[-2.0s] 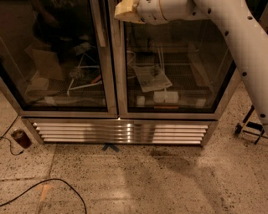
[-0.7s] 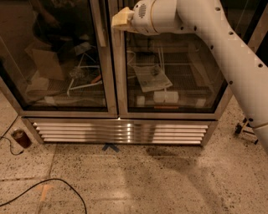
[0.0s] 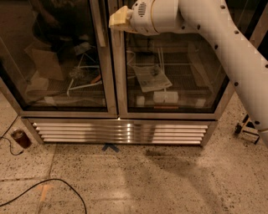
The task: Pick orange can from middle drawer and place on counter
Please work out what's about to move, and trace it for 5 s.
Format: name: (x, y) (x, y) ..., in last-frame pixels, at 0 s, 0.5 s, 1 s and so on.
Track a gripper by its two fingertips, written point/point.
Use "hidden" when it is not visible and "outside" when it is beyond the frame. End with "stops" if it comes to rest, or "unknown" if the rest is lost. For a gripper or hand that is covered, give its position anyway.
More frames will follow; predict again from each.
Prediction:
robot gripper with yellow fingers: (110, 25)/(112, 27) (107, 27)/(109, 29) (105, 29)/(107, 31) (105, 25)/(108, 27) (105, 19)/(108, 22) (105, 14)/(108, 18) (106, 14)/(108, 18) (109, 22)/(112, 24) (112, 23)/(114, 25) (111, 19)/(113, 21) (112, 15)/(114, 18)

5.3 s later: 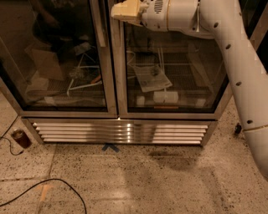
robot gripper with yellow fingers: (112, 13)/(114, 15) (114, 10)/(116, 13) (119, 8)/(121, 12) (126, 10)/(128, 13) (131, 11)/(134, 14) (132, 11)/(135, 15) (133, 12)/(135, 15) (132, 6)/(151, 22) (123, 0)/(165, 28) (112, 1)/(162, 29) (103, 5)/(155, 31)

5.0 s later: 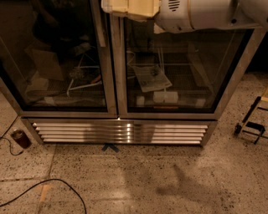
robot gripper with yellow fingers: (103, 5)/(155, 31) (100, 8)/(151, 31) (95, 9)/(145, 32) (97, 13)/(143, 35) (98, 18)/(137, 37) (101, 22)/(130, 36) (108, 26)/(121, 33) (113, 29)/(115, 32) (112, 31)/(114, 34) (112, 29)/(115, 32) (112, 27)/(115, 30)

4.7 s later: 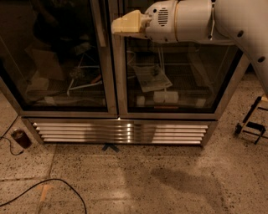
robot gripper with yellow fingers: (113, 28)/(115, 31) (112, 26)/(115, 29) (113, 25)/(115, 28) (114, 24)/(117, 27) (115, 23)/(118, 26) (117, 22)/(120, 26) (119, 21)/(122, 25) (120, 21)/(123, 25) (120, 21)/(123, 25) (118, 18)/(128, 26) (112, 9)/(141, 30)

